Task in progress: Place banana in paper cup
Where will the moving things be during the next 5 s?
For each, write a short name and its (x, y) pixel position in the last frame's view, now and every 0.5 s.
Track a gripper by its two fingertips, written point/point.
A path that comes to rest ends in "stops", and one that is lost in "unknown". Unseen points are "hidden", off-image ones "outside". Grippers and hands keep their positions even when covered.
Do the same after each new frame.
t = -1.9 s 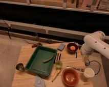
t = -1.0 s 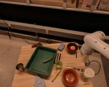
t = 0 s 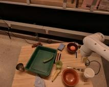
robot's right gripper: (82, 63)/(78, 53) (80, 64)/(76, 54) (80, 64)/(74, 54) (78, 64)/(71, 54) (77, 64)/(69, 55) (76, 64)/(68, 55) (74, 64)/(66, 56) (72, 64)/(64, 56) (71, 65)/(62, 57) (70, 66)/(62, 58) (68, 66)/(60, 59)

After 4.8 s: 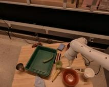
robot's right gripper: (69, 66)/(61, 59) (68, 67)/(59, 60) (65, 67)/(57, 60) (65, 67)/(56, 60) (64, 68)/(56, 61) (64, 68)/(55, 61) (63, 68)/(55, 61) (64, 70)/(54, 61) (57, 78)/(48, 69) (57, 80)/(47, 71) (59, 78)/(48, 68)

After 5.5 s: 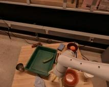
robot's right gripper: (61, 86)/(50, 75) outside/(54, 76) (63, 86)/(56, 73) (63, 82)/(56, 71) (64, 81)/(56, 71) (63, 80)/(56, 70) (62, 80)/(54, 70) (59, 79)/(51, 70) (59, 80)/(51, 71) (59, 81)/(52, 70) (60, 81)/(53, 70)

